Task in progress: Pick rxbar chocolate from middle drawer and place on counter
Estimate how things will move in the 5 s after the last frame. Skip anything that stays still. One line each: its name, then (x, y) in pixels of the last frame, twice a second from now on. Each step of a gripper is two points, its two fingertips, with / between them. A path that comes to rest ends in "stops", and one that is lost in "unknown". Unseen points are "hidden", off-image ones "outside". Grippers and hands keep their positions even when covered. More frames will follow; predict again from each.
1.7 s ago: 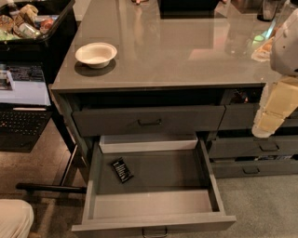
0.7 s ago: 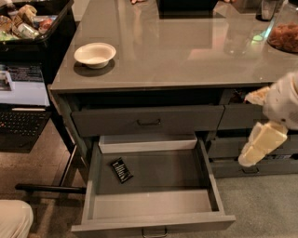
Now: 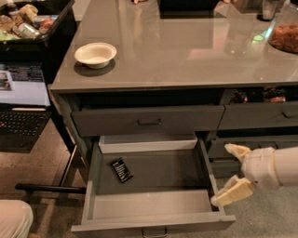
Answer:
robot gripper: (225, 146)/(213, 202) (226, 145)/(209, 198) (220, 146)/(203, 196) (193, 147)/(177, 197) (166, 149)/(152, 199) (150, 149)/(135, 198) (149, 147)/(132, 195) (146, 147)/(130, 193) (139, 148)/(127, 191) (138, 151)/(127, 191) (136, 153)/(126, 191)

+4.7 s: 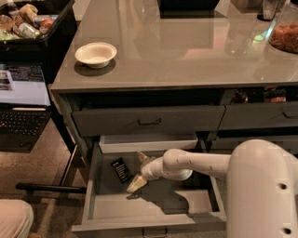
black chocolate RXBAR: (122, 170) (122, 170) (122, 170) (122, 170) (122, 170) (122, 170) (121, 170) (120, 170) (121, 169) (123, 168) (129, 163)
robot gripper: (138, 152)/(128, 191) (136, 154)/(125, 191) (133, 155)/(122, 192) (130, 155)/(119, 192) (126, 155)/(116, 191) (125, 157)/(117, 187) (123, 161)/(117, 182) (121, 164)/(118, 177) (123, 163)/(120, 176) (126, 162)/(123, 175) (131, 156)/(130, 169)

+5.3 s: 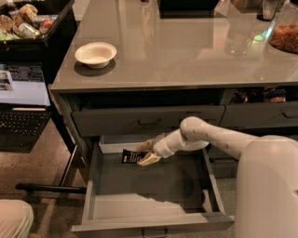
black chocolate RXBAR: (135, 157) (142, 151) (147, 146) (150, 142) (154, 138) (160, 112) (165, 86) (168, 66) (166, 64) (164, 65) (161, 66)
robot gripper: (137, 149)/(138, 164) (142, 142)/(147, 156) (147, 137)/(153, 150) (150, 133)/(157, 146) (153, 128)/(162, 141) (160, 102)/(166, 117) (167, 76)/(170, 92) (171, 56)/(172, 72) (170, 54)/(169, 70) (168, 56)/(167, 72) (165, 58)/(162, 73)

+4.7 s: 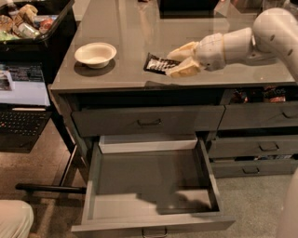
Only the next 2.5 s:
black chocolate RXBAR: (163, 66) (159, 67) (155, 68) stops
robot gripper: (168, 56)/(166, 73) (164, 58)/(160, 73) (160, 60)/(155, 74) (157, 61)/(151, 74) stops

